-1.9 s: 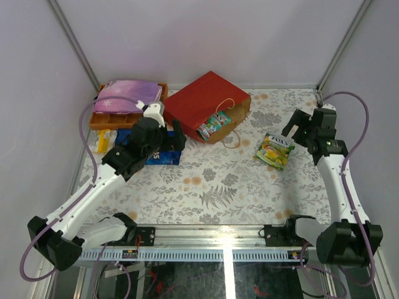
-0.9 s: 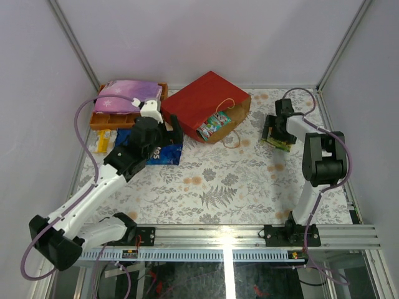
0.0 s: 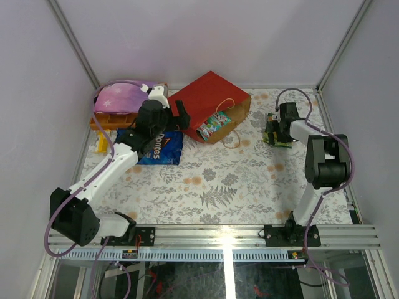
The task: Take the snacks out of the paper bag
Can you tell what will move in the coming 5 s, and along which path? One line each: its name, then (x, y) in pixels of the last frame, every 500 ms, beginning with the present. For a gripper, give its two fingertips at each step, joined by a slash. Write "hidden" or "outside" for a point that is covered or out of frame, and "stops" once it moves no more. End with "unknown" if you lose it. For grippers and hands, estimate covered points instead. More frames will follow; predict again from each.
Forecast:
yellow-green Fox's candy packet: (279, 130) (285, 124) (286, 115) (287, 107) (288, 102) stops
teal Fox's candy packet: (213, 124) (213, 124) (213, 124) (213, 124) (213, 124) (213, 124) (212, 124) (214, 125) (242, 134) (267, 141) (268, 141)
robot's left gripper: (167, 118)/(188, 116) (171, 119)/(191, 118) (171, 118)/(192, 116) (169, 112)/(190, 110) (170, 114)/(190, 112) (171, 121)/(190, 120) (169, 126)/(188, 124) (169, 126)/(188, 125) (167, 128)/(186, 127) (167, 129)/(187, 128) (166, 133)/(186, 132)
robot's right gripper: (275, 143)/(294, 141) (284, 137)/(303, 139) (288, 118)/(307, 120) (290, 112)/(309, 114) (269, 110)/(279, 121) (220, 124)/(226, 135) (213, 123)/(216, 131) (216, 129)/(216, 129) (257, 134)/(257, 134) (277, 135)/(289, 143) (269, 152)/(286, 161)

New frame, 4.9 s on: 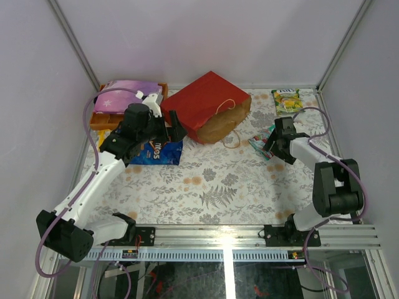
teal Fox's candy packet: (267, 141) (272, 138) (265, 133) (265, 131) (261, 128) (256, 125) (258, 120) (259, 113) (259, 107) (258, 103) (257, 102)
robot's left gripper: (166, 132)/(186, 132) (162, 135)/(183, 136) (162, 137)/(183, 138) (163, 138)/(183, 139) stops
robot's right gripper: (269, 151)/(285, 160) (261, 145)/(278, 151) (265, 147)/(284, 145) (271, 128)/(291, 132) (258, 139)/(275, 145) (250, 136)/(267, 138) (254, 134)/(272, 130) (259, 123)/(276, 120) (255, 118)/(272, 120) (257, 113)/(273, 115) (261, 114)/(279, 118)

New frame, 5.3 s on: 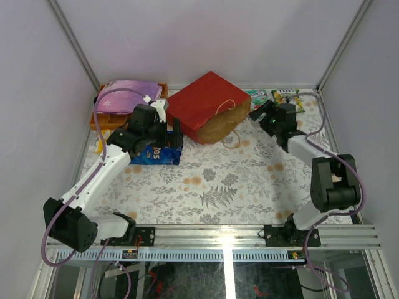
purple candy packet: hidden hidden hidden hidden (213, 135) (216, 151) (219, 175) (212, 179) (214, 180) (217, 183) (218, 183)
robot's left gripper: (161, 139)/(182, 141) (158, 140)/(179, 141) (158, 139)/(179, 141) (158, 140)/(179, 141) (158, 140)/(178, 141) (157, 140)/(178, 141) (157, 141)/(178, 141) (183, 167)/(193, 165) (210, 180)/(211, 180) (205, 181)/(207, 180) (188, 170)/(191, 169)
robot's right gripper: (249, 114)/(260, 124) (202, 123)/(206, 132) (195, 117)/(197, 125) (193, 118)/(194, 121) (205, 128)/(205, 128) (230, 151)/(230, 151) (219, 175)/(224, 180) (225, 157)/(234, 161) (210, 165)/(214, 166) (218, 174)/(220, 176) (222, 173)/(231, 178)

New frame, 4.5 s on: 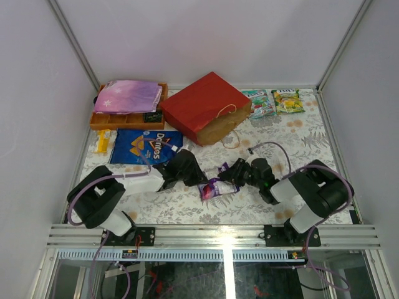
purple candy packet: (218, 183) (219, 183) (219, 183) (217, 183) (206, 178) stops
robot's left gripper: (205, 180)/(206, 179) (187, 170)/(191, 169) (174, 168)/(190, 165) (171, 168)/(191, 167) (161, 161)/(182, 159) stops
robot's right gripper: (219, 175)/(221, 176) (222, 173)/(232, 177) (216, 184)/(236, 182) (207, 190)/(227, 185) (194, 182)/(214, 177) (217, 133)/(229, 141) (214, 123)/(217, 130) (221, 108)/(221, 114) (218, 96)/(218, 102) (223, 110)/(223, 110) (249, 133)/(249, 133)

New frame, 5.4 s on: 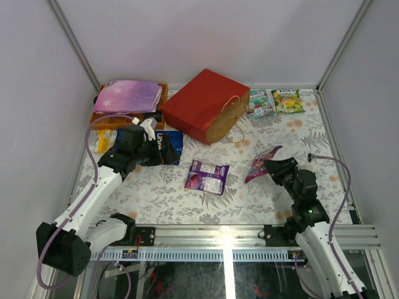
red paper bag: (206, 107) (206, 107) (206, 107) (206, 107) (206, 107) (206, 107) (205, 107) (204, 114) (206, 122) stops
pink-purple Fox's candy packet: (262, 164) (259, 174) stops
purple candy packet: hidden hidden hidden hidden hidden hidden hidden (200, 138) (209, 145) (224, 160) (238, 175)
robot's left gripper: (160, 160)/(179, 157) (160, 162)/(179, 159) (161, 162)/(180, 160) (161, 162)/(180, 160) (164, 163)/(182, 162) (165, 163)/(183, 163) (166, 164)/(184, 163) (165, 163)/(183, 163) (165, 158)/(186, 156) (170, 151)/(191, 150) (168, 155)/(185, 155)
robot's right gripper: (263, 161)/(267, 165) (269, 152)/(283, 161) (263, 175)/(280, 182) (232, 142)/(246, 148) (220, 121)/(223, 130) (217, 109)/(221, 117) (211, 105)/(214, 111) (213, 126)/(213, 126) (221, 138)/(221, 138) (238, 151)/(238, 151) (244, 167)/(244, 167)

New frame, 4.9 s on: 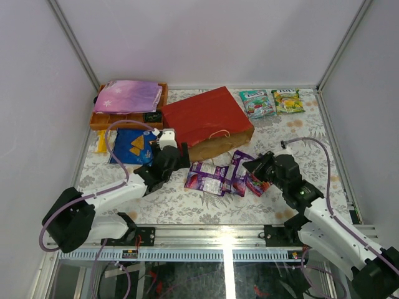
purple candy packet: (207, 178) (202, 179) (200, 178) (192, 181) stops
pink-purple Fox's candy packet: (259, 174) (259, 174) (259, 174) (259, 174) (260, 175) (261, 177) (263, 178) stops
purple candy packet: (239, 173) (231, 187) (231, 181) (220, 173) (216, 167) (220, 173) (223, 178) (226, 187) stops
robot's left gripper: (168, 155)/(186, 154) (176, 153)/(179, 153) (181, 146)/(181, 146) (186, 142)/(187, 142) stops
robot's right gripper: (244, 164)/(244, 164) (233, 173)/(244, 179) (226, 158)/(237, 165) (218, 144)/(224, 153) (206, 124)/(210, 129) (198, 134)/(203, 140) (202, 139)/(205, 146) (219, 140)/(219, 147) (208, 127)/(208, 135) (203, 128)/(205, 137) (203, 132)/(203, 132)

